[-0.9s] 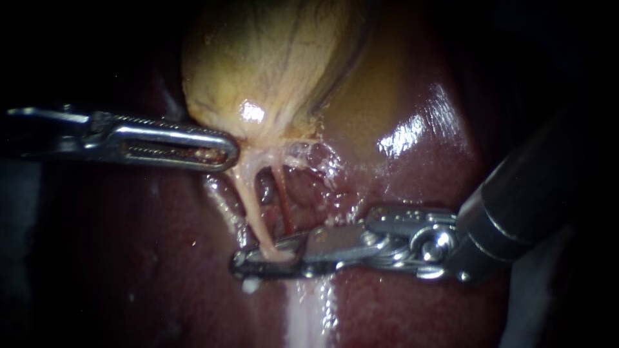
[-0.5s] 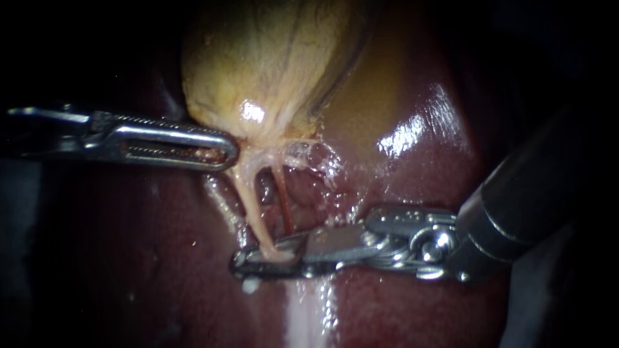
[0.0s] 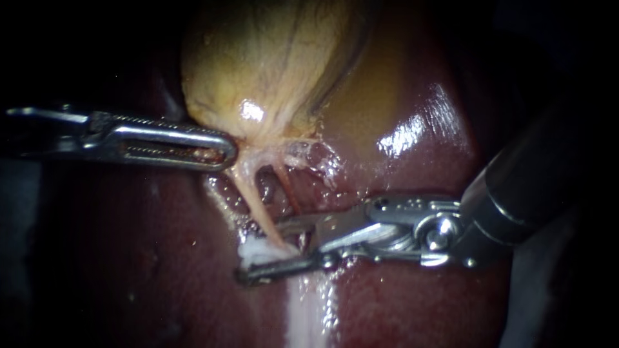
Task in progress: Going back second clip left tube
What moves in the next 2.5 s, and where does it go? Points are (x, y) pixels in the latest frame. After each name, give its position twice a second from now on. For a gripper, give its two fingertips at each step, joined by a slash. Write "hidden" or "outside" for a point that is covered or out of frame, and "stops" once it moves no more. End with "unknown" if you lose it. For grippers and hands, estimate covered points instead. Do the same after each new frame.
left gripper: (236, 148)/(232, 158) (236, 147)/(232, 158) (236, 147)/(232, 158) (251, 145)/(247, 155) (269, 142)/(266, 153) (284, 140)/(280, 151)
right gripper: (242, 235)/(238, 277) (286, 213)/(285, 262) (331, 191)/(332, 248) (351, 179)/(354, 239) (365, 170)/(369, 232) (376, 163)/(381, 226)

